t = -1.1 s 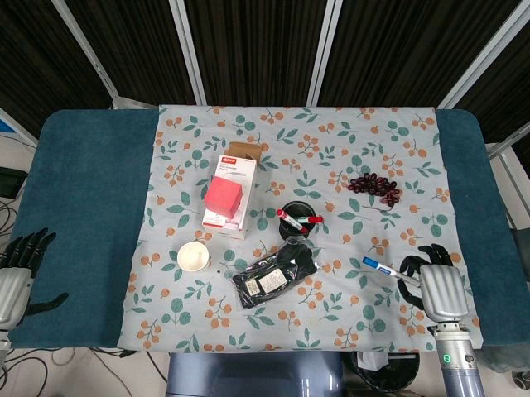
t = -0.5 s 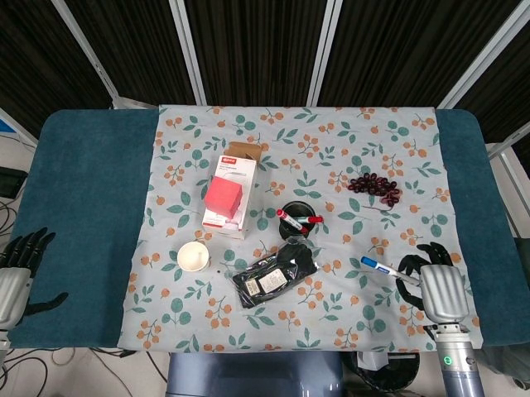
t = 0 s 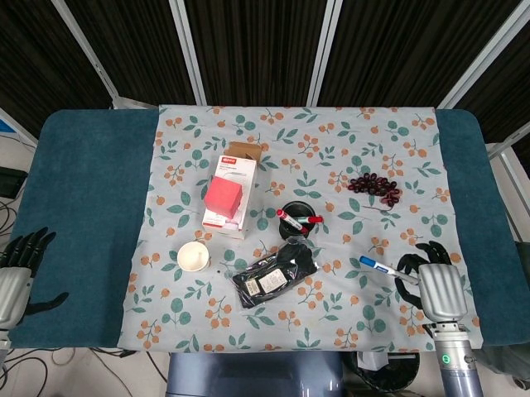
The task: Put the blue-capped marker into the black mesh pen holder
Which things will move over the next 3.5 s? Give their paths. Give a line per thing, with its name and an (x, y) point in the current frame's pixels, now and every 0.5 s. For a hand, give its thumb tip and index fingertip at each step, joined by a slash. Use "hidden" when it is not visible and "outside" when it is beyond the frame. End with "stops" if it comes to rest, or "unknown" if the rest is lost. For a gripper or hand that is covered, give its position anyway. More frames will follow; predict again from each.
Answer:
blue-capped marker: (390, 270) (366, 248) (337, 221) (322, 212) (318, 220) (305, 226) stops
right robot hand: (397, 278)/(399, 269) (375, 255)/(374, 245) (346, 226)/(341, 216) (325, 218)/(315, 209) (330, 222)/(307, 214) (324, 225)/(290, 215) (320, 234)/(301, 217) (359, 265)/(347, 225)

